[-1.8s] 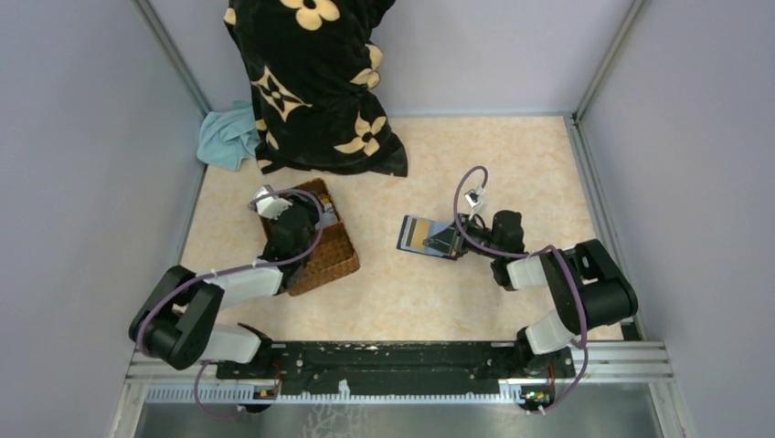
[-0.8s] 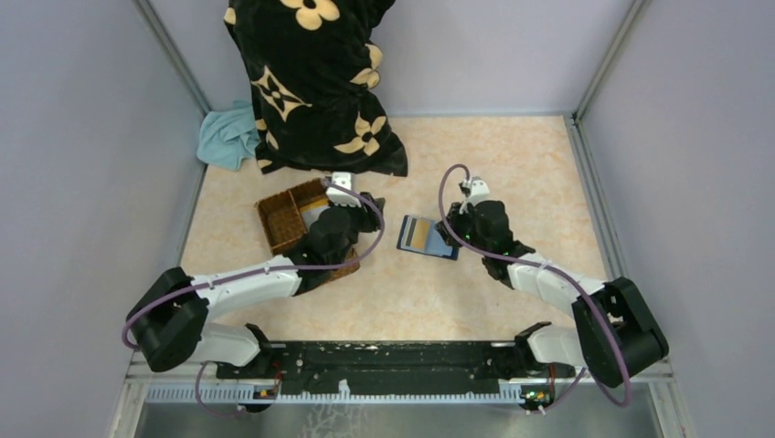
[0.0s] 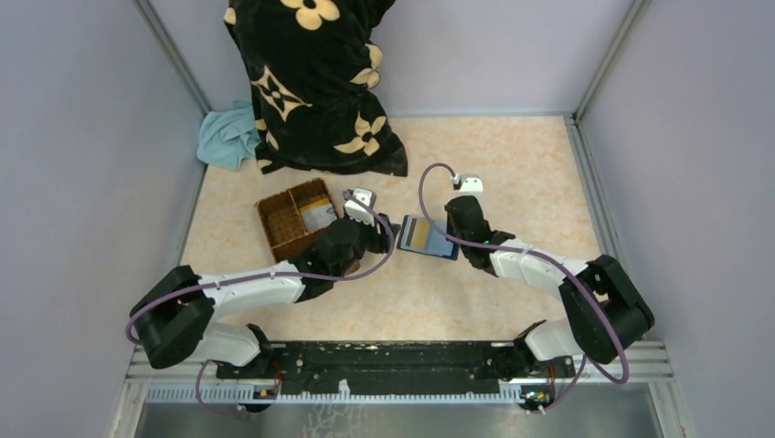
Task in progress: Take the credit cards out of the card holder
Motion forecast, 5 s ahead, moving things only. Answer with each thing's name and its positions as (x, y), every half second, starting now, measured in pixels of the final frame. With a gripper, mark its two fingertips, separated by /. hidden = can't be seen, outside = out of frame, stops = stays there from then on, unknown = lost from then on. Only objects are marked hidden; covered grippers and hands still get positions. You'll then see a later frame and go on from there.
robot's left gripper: (379, 219)/(399, 225) (392, 225)/(411, 233) (405, 217)/(421, 222) (391, 216)/(406, 219) (392, 227)/(408, 230) (398, 234)/(413, 238) (402, 222)/(417, 228) (399, 231)/(413, 237) (405, 232)/(418, 238) (411, 239)/(411, 239) (404, 230)/(404, 230)
robot's right gripper: (453, 222)/(453, 222) (463, 224)/(463, 224) (452, 253)/(452, 253) (436, 250)/(436, 250) (440, 251)/(440, 251) (444, 245)/(444, 245) (424, 247)/(424, 247) (435, 230)/(435, 230) (431, 237)/(431, 237) stops

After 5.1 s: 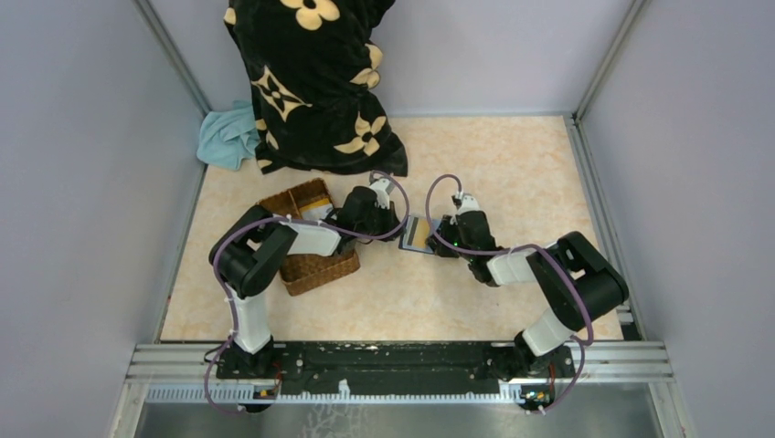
blue card holder: (429, 236) (431, 234) (427, 240) (424, 243) (427, 241) (429, 234) (428, 233) (416, 233) (409, 233) (413, 233) (420, 232)
gold credit card with black stripe: (419, 233) (420, 232) (418, 235) (417, 236) (418, 234) (418, 231) (418, 230) (407, 229) (400, 230) (405, 231) (412, 230)
robot's left gripper: (405, 230)/(405, 230) (406, 231)/(406, 231) (406, 230)/(406, 230) (405, 229)/(405, 229) (408, 233)/(408, 233) (410, 234)/(410, 234) (410, 235)/(410, 235) (385, 230)/(402, 235) (386, 233)/(387, 233) (367, 229)/(391, 236) (367, 231)/(381, 235)

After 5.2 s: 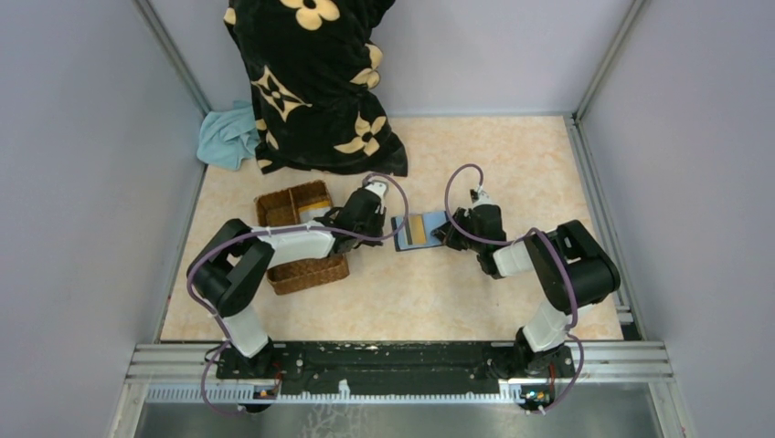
gold credit card with black stripe: (414, 230) (415, 230) (414, 230) (415, 230) (415, 230) (416, 229) (423, 226) (434, 222) (431, 227) (424, 244) (419, 243)
robot's left gripper: (382, 234)/(382, 234) (409, 233)/(409, 233) (398, 236)/(398, 236) (400, 236)/(400, 236) (401, 235)/(401, 235) (403, 235)/(403, 235) (403, 235)/(403, 235) (398, 232)/(411, 237) (408, 219)/(419, 231) (418, 230)/(419, 240) (419, 240)/(419, 240)
robot's right gripper: (434, 232)/(434, 232) (434, 232)/(434, 232) (432, 233)/(432, 233) (428, 235)/(430, 236) (422, 234)/(425, 234) (422, 237)/(422, 237) (431, 231)/(431, 231) (444, 223)/(444, 223) (442, 234)/(442, 234) (435, 250)/(435, 250) (433, 252)/(433, 252)

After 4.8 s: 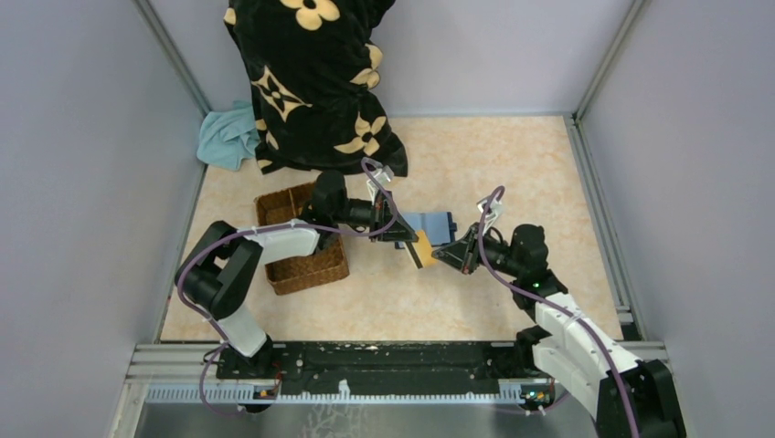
gold credit card with black stripe: (421, 249) (415, 230) (341, 185) hidden hidden hidden hidden hidden hidden (306, 215) (306, 215)
robot's left gripper: (419, 239)/(419, 239) (412, 218)/(412, 218) (337, 174)/(337, 174) (303, 176)/(303, 176) (303, 194)/(303, 194) (307, 195)/(307, 195) (297, 197)/(297, 197) (291, 206)/(308, 203) (306, 190)/(332, 186) (364, 198)/(366, 198) (368, 208)/(397, 212)
robot's right gripper: (433, 252)/(433, 252) (444, 240)/(449, 238) (442, 238)/(448, 238) (439, 236)/(445, 235) (439, 238)/(444, 238) stops

